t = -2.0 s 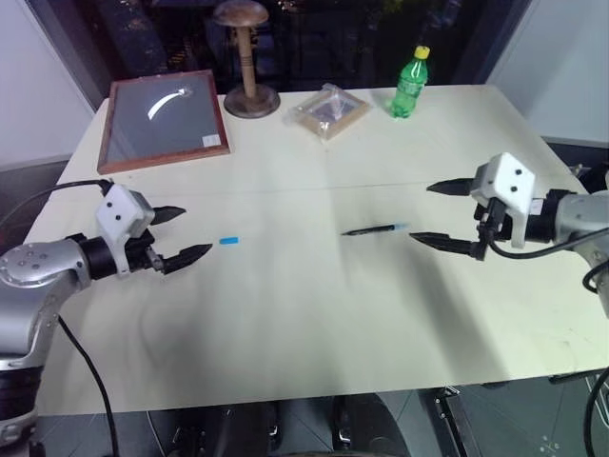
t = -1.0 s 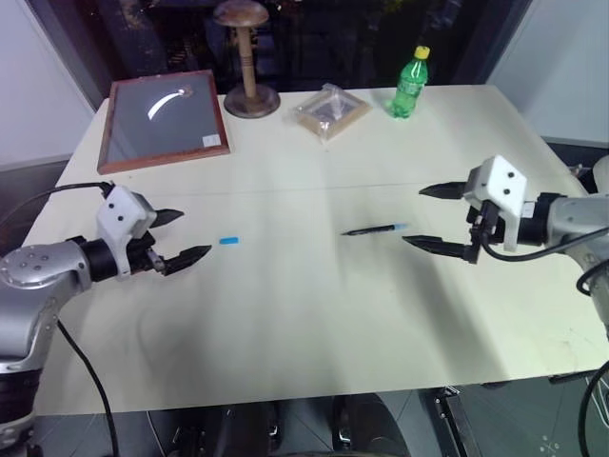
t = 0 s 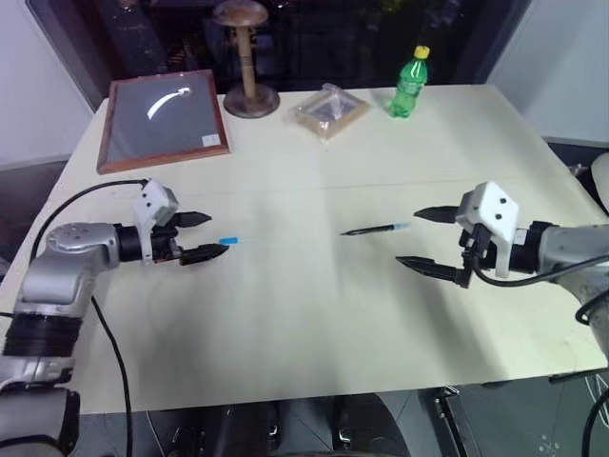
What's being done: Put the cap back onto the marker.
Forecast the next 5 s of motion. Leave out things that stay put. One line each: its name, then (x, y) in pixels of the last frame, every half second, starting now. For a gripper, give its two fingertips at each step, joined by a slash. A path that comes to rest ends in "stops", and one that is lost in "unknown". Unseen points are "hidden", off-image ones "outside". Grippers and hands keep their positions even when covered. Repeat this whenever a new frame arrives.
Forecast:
blue marker cap: (228, 241) (230, 239) (233, 238) (235, 237) (238, 229) (232, 246) (226, 246) (224, 240) (225, 235) (238, 228) (262, 218)
black marker: (376, 229) (379, 229) (380, 230) (379, 230) (375, 229) (375, 229) (375, 229) (374, 231) (371, 234) (363, 234) (347, 230)
left gripper: (212, 218)/(229, 247) (226, 228)/(236, 256) (231, 228)/(239, 258) (233, 236)/(235, 241) (236, 228)/(238, 234) (230, 244)/(234, 250) (225, 244)/(228, 251) (222, 239)/(226, 246) (223, 233)/(227, 241) (236, 226)/(240, 233) (261, 214)/(263, 222)
right gripper: (413, 214)/(395, 258) (416, 224)/(391, 266) (424, 229)/(396, 271) (423, 227)/(396, 268) (413, 208)/(390, 248) (375, 210)/(368, 246) (374, 212)/(369, 245) (372, 221)/(369, 242) (368, 231)/(366, 237) (359, 231)/(357, 237) (342, 227)/(341, 233)

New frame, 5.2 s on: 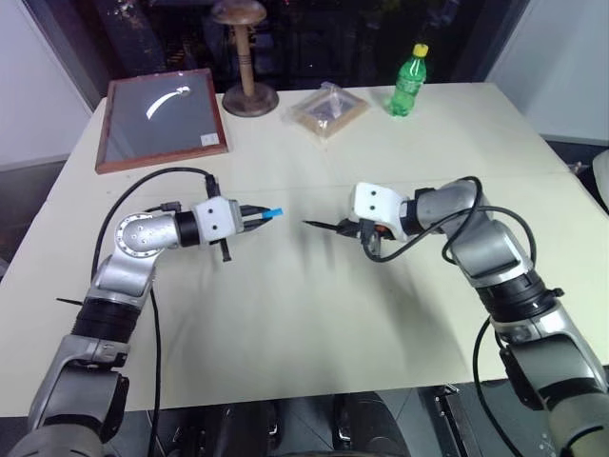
blue marker cap: (272, 213) (272, 217) (272, 223) (272, 228) (272, 228) (271, 228) (271, 228) (269, 230) (267, 232) (265, 234) (264, 237)
black marker: (341, 228) (334, 225) (328, 225) (323, 226) (321, 226) (320, 227) (316, 229) (306, 229) (298, 230) (295, 231) (292, 233)
left gripper: (271, 209)/(272, 217) (271, 213)/(272, 222) (271, 219)/(273, 227) (271, 224)/(273, 231) (271, 224)/(273, 232) (270, 225)/(272, 232) (270, 225)/(272, 233) (268, 227)/(270, 235) (267, 229)/(268, 237) stops
right gripper: (336, 226)/(335, 231) (330, 222)/(329, 228) (324, 222)/(323, 228) (319, 223)/(318, 230) (318, 224)/(317, 230) (317, 224)/(316, 231) (314, 226)/(313, 232) (307, 226)/(306, 233) (301, 227)/(301, 234) (297, 228)/(297, 234) (293, 229)/(293, 236)

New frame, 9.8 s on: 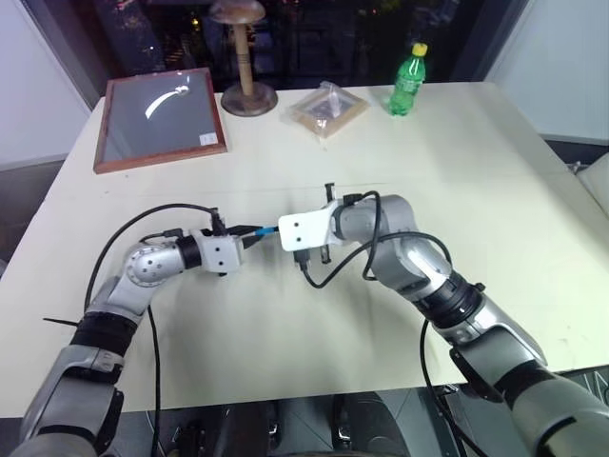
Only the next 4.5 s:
blue marker cap: (265, 230) (268, 228) (269, 225) (272, 225) (305, 212) (356, 193) (398, 199) (407, 220) (410, 228) (410, 228)
black marker: (286, 228) hidden hidden hidden hidden (385, 206) (427, 224) (435, 246) (436, 255) (436, 254)
left gripper: (264, 228)/(265, 234) (267, 226)/(269, 232) (268, 221)/(269, 228) (268, 215)/(273, 239) (242, 209)/(258, 247) (237, 200)/(264, 233) (250, 201)/(277, 233) (259, 205)/(284, 238) (285, 207)/(304, 244) (306, 210)/(320, 249)
right gripper: (286, 225)/(287, 231) (287, 223)/(288, 229) (289, 219)/(290, 226) (293, 218)/(294, 225) (329, 208)/(329, 214) (384, 202)/(381, 208) (422, 214)/(415, 226) (423, 224)/(410, 252) (443, 220)/(424, 258) (452, 219)/(426, 259)

